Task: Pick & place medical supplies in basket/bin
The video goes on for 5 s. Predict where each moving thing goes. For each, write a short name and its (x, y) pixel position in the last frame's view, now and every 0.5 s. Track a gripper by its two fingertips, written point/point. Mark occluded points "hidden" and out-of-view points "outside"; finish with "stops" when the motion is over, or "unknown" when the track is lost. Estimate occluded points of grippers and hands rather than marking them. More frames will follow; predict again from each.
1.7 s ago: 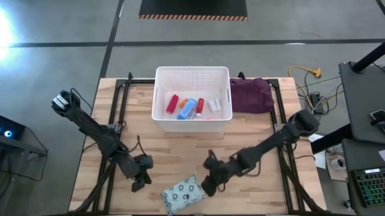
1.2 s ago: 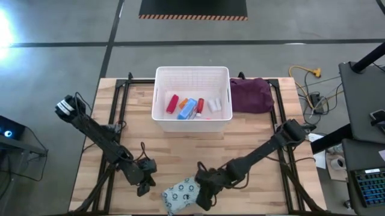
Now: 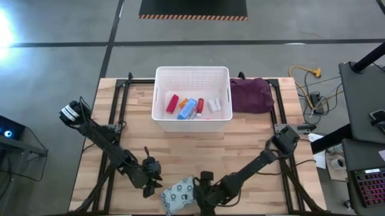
patterned light blue packet: (182, 194) (178, 192) (173, 190) (173, 190) (178, 191) (182, 191) (179, 188) (176, 184) stops
robot's left gripper: (162, 182)/(162, 187) (162, 180)/(162, 186) (167, 174)/(167, 179) (166, 174)/(166, 179) (170, 172)/(170, 177) (173, 178)/(172, 183) (175, 184)/(174, 189) (173, 181)/(173, 186) (174, 178)/(174, 183) stops
robot's right gripper: (198, 200)/(198, 188) (182, 177)/(185, 167) (171, 176)/(172, 168) (179, 172)/(181, 161) (202, 194)/(209, 187) (191, 200)/(199, 197) (183, 186)/(191, 184) (170, 183)/(177, 180) (172, 182)/(180, 178) (176, 179)/(186, 175) (174, 180)/(184, 176)

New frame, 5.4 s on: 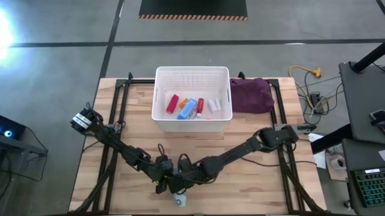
patterned light blue packet: (179, 185) (182, 185) (187, 169) (206, 97) (209, 103) stops
robot's left gripper: (175, 178)/(175, 183) (175, 176)/(175, 181) (163, 161)/(163, 166) (155, 148)/(155, 152) (157, 150)/(157, 154) (161, 140)/(160, 145) (161, 114)/(160, 118) (145, 117)/(143, 122) (142, 118)/(140, 123) (150, 124)/(148, 128) (152, 122)/(152, 125)
robot's right gripper: (175, 185)/(185, 182) (179, 183)/(186, 181) (178, 176)/(184, 172) (202, 99)/(209, 98) (199, 91)/(210, 88) (214, 90)/(224, 83) (231, 101)/(237, 94) (249, 99)/(252, 93) (253, 111)/(252, 104) (249, 117)/(248, 111) (245, 120)/(245, 114)

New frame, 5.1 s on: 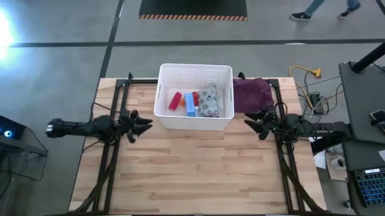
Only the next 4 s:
robot's left gripper: (153, 122)/(153, 126) (152, 121)/(151, 125) (149, 108)/(150, 111) (150, 109)/(152, 111) (152, 111)/(154, 113) stops

